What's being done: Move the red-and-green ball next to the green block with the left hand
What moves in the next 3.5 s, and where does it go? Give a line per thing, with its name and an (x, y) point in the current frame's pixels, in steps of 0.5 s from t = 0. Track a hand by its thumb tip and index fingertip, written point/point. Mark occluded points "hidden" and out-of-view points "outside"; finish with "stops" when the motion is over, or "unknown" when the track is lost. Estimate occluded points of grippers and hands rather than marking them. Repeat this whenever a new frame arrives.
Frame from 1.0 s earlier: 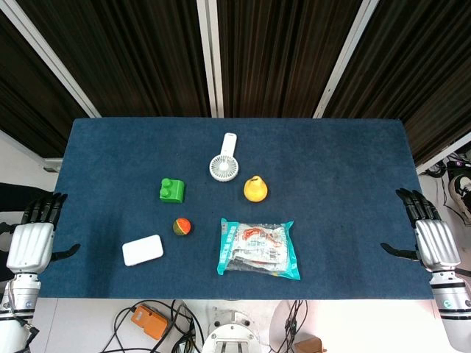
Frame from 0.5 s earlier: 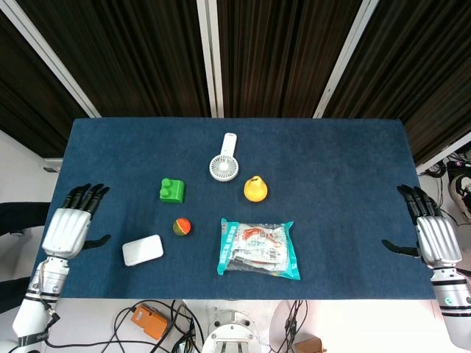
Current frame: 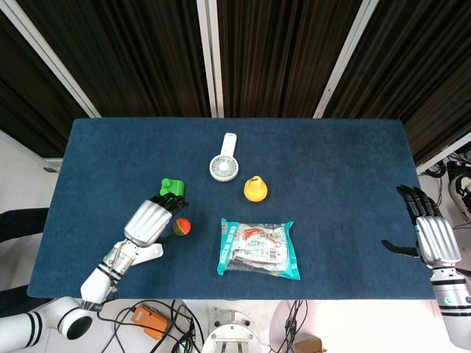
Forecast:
red-and-green ball: (182, 227) (182, 227) (182, 224) (204, 206) (210, 192) hidden (204, 193) (204, 193)
left robot hand: (177, 234)/(188, 203) (185, 237)/(203, 216) (184, 233)/(197, 215) (205, 215)/(218, 197) (213, 201)/(222, 186) (208, 202)/(219, 187) (205, 201)/(222, 165) (126, 189)/(122, 149)
right robot hand: (381, 240)/(397, 187) (383, 242)/(398, 189) (383, 243)/(398, 190) (384, 245)/(399, 191) (390, 247)/(408, 194) (391, 248)/(409, 195) (391, 246)/(408, 193) (394, 245)/(413, 192)

